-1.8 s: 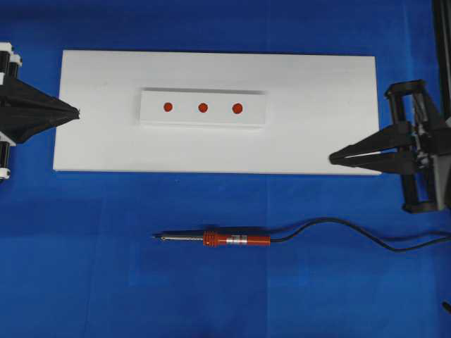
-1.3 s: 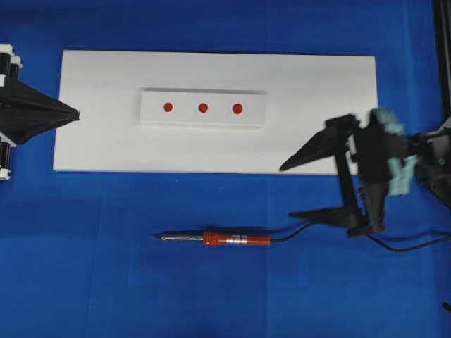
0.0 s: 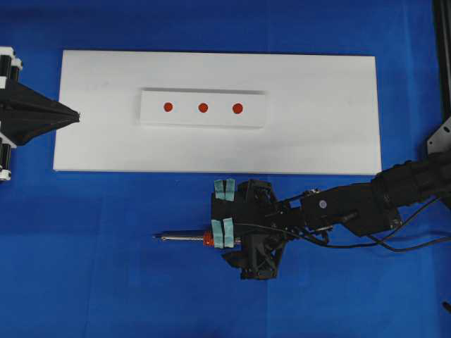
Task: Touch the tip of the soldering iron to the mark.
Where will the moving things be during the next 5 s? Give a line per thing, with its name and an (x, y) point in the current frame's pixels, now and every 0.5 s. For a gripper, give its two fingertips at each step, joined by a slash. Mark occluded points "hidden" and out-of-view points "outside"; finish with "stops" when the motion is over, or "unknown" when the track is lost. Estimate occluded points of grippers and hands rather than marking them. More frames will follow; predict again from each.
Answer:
red-handled soldering iron: (214, 239) (218, 234) (221, 229) (224, 224) (227, 209) (232, 153) (236, 101) (241, 74) (257, 81) (260, 84) (257, 89)
robot's right gripper: (225, 261)/(229, 226) (228, 245)/(229, 240) (227, 245)/(228, 239) (239, 230)/(239, 224) (240, 225)/(240, 219) (246, 154)/(247, 148) (249, 98)/(250, 91) (248, 80)/(249, 73) (269, 87)/(270, 81) (274, 91)/(275, 85) (272, 91)/(273, 85)

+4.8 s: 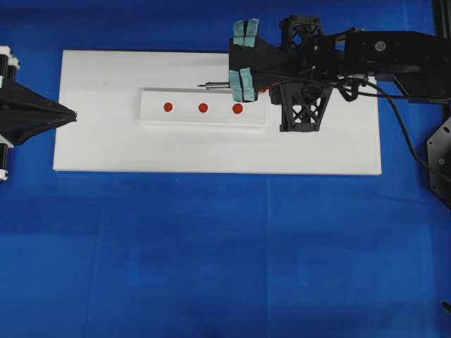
red-handled soldering iron: (262, 87) (248, 94) (235, 101) (226, 106) (226, 107) (226, 107) (226, 106) (226, 106) (226, 106) (232, 102) (241, 95)
robot's right gripper: (273, 91)/(274, 85) (263, 96)/(264, 89) (240, 105)/(241, 99) (235, 111)/(236, 105) (235, 111)/(236, 105) (236, 111)/(236, 105) (236, 110)/(237, 104) (236, 109)/(237, 103) (236, 109)/(237, 103) (238, 105)/(238, 99) (247, 87)/(248, 80)

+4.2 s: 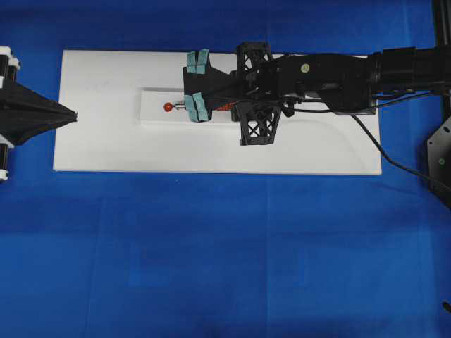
red-handled soldering iron: (226, 106) (235, 99) (245, 92) (256, 87) (273, 91) (269, 97) (265, 103) stops
robot's right gripper: (236, 109)/(237, 103) (243, 97)/(243, 90) (247, 87)/(248, 80) (273, 93)/(274, 87) (285, 95)/(286, 88) (277, 102)/(278, 96) (273, 108)/(274, 102) (276, 110)/(276, 104) stops

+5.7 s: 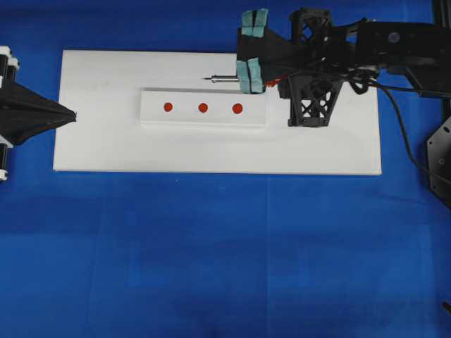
red-handled soldering iron: (271, 80) (283, 83) (312, 87) (308, 97) (299, 105) (297, 107) (297, 107) (297, 107) (297, 107) (304, 95) (313, 80)
robot's right gripper: (282, 86)/(283, 79) (296, 88)/(297, 81) (324, 93)/(325, 86) (321, 101)/(321, 95) (311, 111)/(312, 105) (310, 112)/(311, 106) (310, 112)/(311, 106) (310, 112)/(311, 106) (310, 112)/(311, 106) (316, 101)/(317, 95) (326, 85)/(327, 78)

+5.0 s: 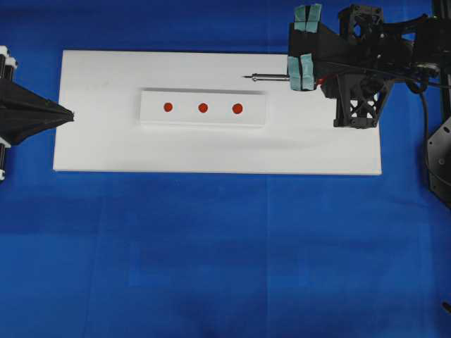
red-handled soldering iron: (313, 80) (309, 114) (307, 180) (282, 214) (239, 224) (196, 222) (186, 226) (190, 236) (190, 240) stops
robot's right gripper: (326, 85)/(327, 79) (321, 112)/(323, 106) (325, 187)/(326, 180) (323, 221)/(324, 214) (262, 223)/(263, 216) (203, 216)/(204, 209) (200, 225)/(200, 218) (202, 239)/(203, 233) (202, 245)/(203, 239) (203, 247)/(204, 239) (203, 262)/(208, 218)

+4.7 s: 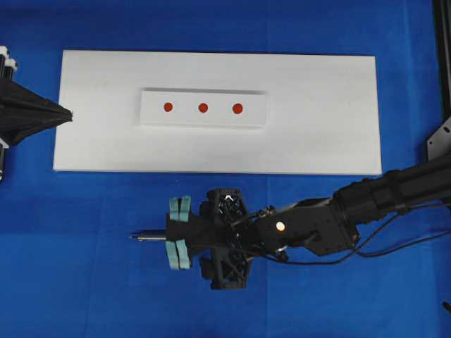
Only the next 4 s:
robot's right gripper: (202, 260)/(206, 224) (202, 261)/(207, 215) (222, 240)/(230, 188) (216, 196)/(226, 145) (212, 131)/(224, 82) (264, 123)/(276, 71) (344, 119)/(353, 64) (371, 128)/(378, 78) (373, 134)/(379, 86)

